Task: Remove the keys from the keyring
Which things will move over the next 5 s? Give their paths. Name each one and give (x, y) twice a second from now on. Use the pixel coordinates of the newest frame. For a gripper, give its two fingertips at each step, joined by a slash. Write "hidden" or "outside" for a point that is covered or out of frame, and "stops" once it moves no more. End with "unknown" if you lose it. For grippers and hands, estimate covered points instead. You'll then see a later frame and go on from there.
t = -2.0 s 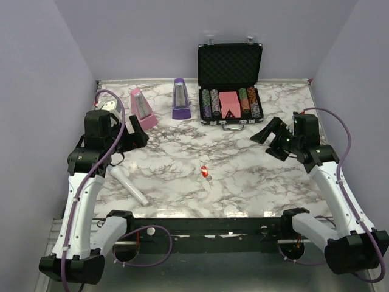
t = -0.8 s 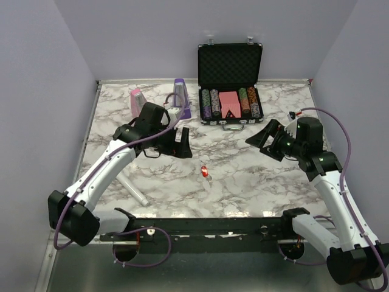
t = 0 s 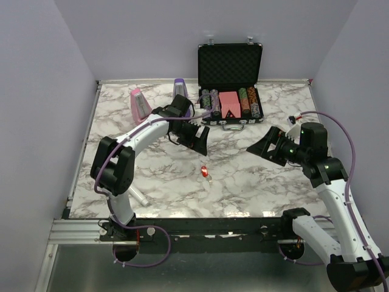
key on ring with red tag: (206, 174) (206, 174) (206, 174) (206, 174) (206, 174) (209, 169) (213, 160) (219, 136) (224, 121) (233, 107) (241, 99)
robot's left gripper: (194, 148)/(206, 154) (198, 157)/(208, 162) (201, 168)/(209, 171) (204, 170)/(210, 172) (205, 172)/(208, 173) (207, 172)/(207, 172) (212, 159)/(212, 159) (218, 132)/(218, 132) (224, 117)/(224, 117) (233, 104)/(233, 104) (240, 94)/(240, 94)
robot's right gripper: (248, 148)/(262, 155) (248, 150)/(262, 157) (248, 152)/(262, 158) (248, 153)/(262, 159) (248, 155)/(262, 161) (247, 155)/(261, 161) (242, 139)/(252, 147) (243, 108)/(241, 114) (255, 93)/(241, 95) (250, 89)/(235, 95) (246, 86)/(230, 91)

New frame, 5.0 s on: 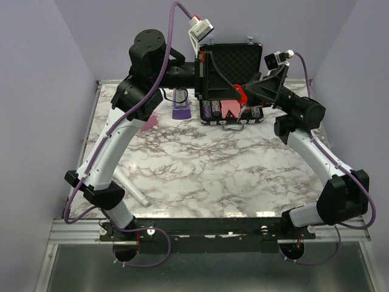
key on ring with red tag: (241, 99) (243, 95) (244, 91) (240, 82) (240, 75) (239, 71) (238, 68) (237, 68) (233, 69) (231, 71) (229, 71)
robot's left gripper: (240, 93)/(240, 93) (242, 89)/(242, 89) (242, 85)/(242, 85) (238, 74)/(238, 74) (239, 67)/(239, 67) (236, 61)/(236, 61) (234, 59)/(234, 59) (234, 60)/(234, 60) (229, 61)/(229, 61) (227, 62)/(227, 62) (224, 62)/(224, 62)
robot's right gripper: (245, 86)/(230, 90) (246, 81)/(232, 86) (247, 76)/(232, 80) (247, 74)/(232, 77) (245, 73)/(230, 76) (241, 74)/(231, 75) (240, 73)/(231, 75) (238, 73)/(233, 74) stops

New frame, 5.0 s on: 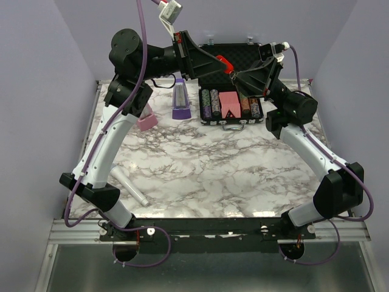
key on ring with red tag: (229, 71) (229, 71) (230, 71) (229, 80) (227, 101) (228, 124) (226, 131) (221, 124) (217, 121) (215, 115) (211, 119)
robot's left gripper: (224, 62)/(224, 62) (224, 63)/(224, 63) (224, 63)/(224, 63) (222, 67)/(222, 67) (196, 80)/(199, 86) (185, 108)/(194, 115) (161, 119)/(176, 123) (157, 129)/(173, 133) (161, 127)/(178, 126) (182, 109)/(188, 112) (196, 109)/(199, 112)
robot's right gripper: (235, 74)/(231, 75) (235, 74)/(231, 75) (233, 74)/(232, 74) (231, 76)/(231, 76) (230, 103)/(230, 103) (229, 122)/(229, 122) (225, 124)/(225, 124) (218, 116)/(218, 116) (214, 120)/(214, 120) (212, 110)/(212, 110) (210, 111)/(210, 111)

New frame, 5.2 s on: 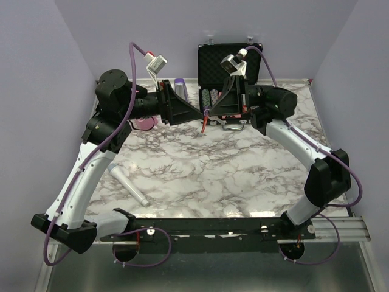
key on ring with red tag: (208, 122) (207, 122) (205, 127) (207, 132) (207, 139) (204, 146) (202, 150) (204, 156) (207, 164) (212, 166) (213, 184)
robot's left gripper: (200, 111)/(202, 113) (200, 112)/(201, 113) (202, 116)/(202, 116) (202, 120)/(202, 120) (202, 133)/(202, 133) (202, 141)/(202, 141) (197, 140)/(204, 150) (175, 159)/(188, 170) (160, 174)/(175, 180) (154, 176)/(166, 181) (160, 180)/(165, 186)
robot's right gripper: (208, 113)/(208, 113) (203, 118)/(203, 118) (203, 118)/(203, 118) (203, 122)/(203, 122) (203, 132)/(203, 132) (202, 140)/(202, 140) (202, 143)/(202, 143) (203, 151)/(203, 151) (206, 159)/(206, 159) (211, 157)/(211, 157) (215, 177)/(215, 177)

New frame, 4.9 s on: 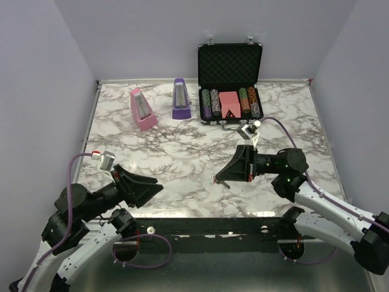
key on ring with red tag: (218, 181) (194, 195) (188, 195) (191, 192) (187, 188) (185, 186) (185, 186) (183, 186) (181, 189) (180, 192) (178, 197)
robot's left gripper: (157, 180)/(163, 186) (167, 177)/(168, 182) (167, 178)/(166, 185) (179, 171)/(180, 177) (180, 167)/(181, 173) (181, 169)/(182, 173) (178, 171)/(179, 175) (179, 173)/(180, 176) (180, 178)/(180, 178) (178, 183)/(178, 183) (176, 189)/(176, 189)
robot's right gripper: (216, 176)/(216, 176) (190, 190)/(190, 190) (185, 186)/(185, 186) (193, 179)/(193, 179) (187, 180)/(187, 180) (183, 180)/(183, 180) (183, 180)/(183, 180) (181, 179)/(181, 179) (180, 182)/(180, 182) (177, 186)/(177, 186) (175, 192)/(175, 192)

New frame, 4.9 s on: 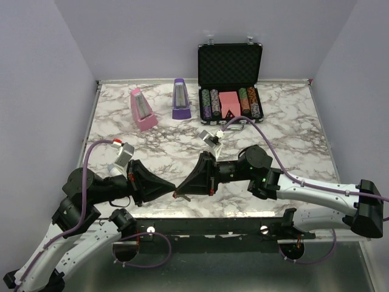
key on ring with red tag: (179, 196) (175, 201) (173, 198) (171, 191) (171, 186) (170, 187) (169, 187) (168, 186) (169, 188) (173, 194) (175, 196)
robot's left gripper: (176, 187)/(176, 187) (175, 193)/(175, 193) (173, 187)/(173, 187) (170, 179)/(170, 179) (168, 174)/(168, 174) (168, 175)/(168, 175) (168, 175)/(168, 175) (168, 175)/(168, 175) (170, 179)/(170, 179) (171, 185)/(171, 185) (172, 188)/(172, 188)
robot's right gripper: (176, 190)/(176, 190) (174, 196)/(174, 196) (172, 192)/(172, 192) (171, 188)/(171, 186) (171, 187)/(170, 185) (170, 187)/(169, 185) (168, 185)/(167, 184) (166, 184)/(166, 184) (168, 188)/(168, 188) (171, 192)/(171, 192) (173, 194)/(173, 194)

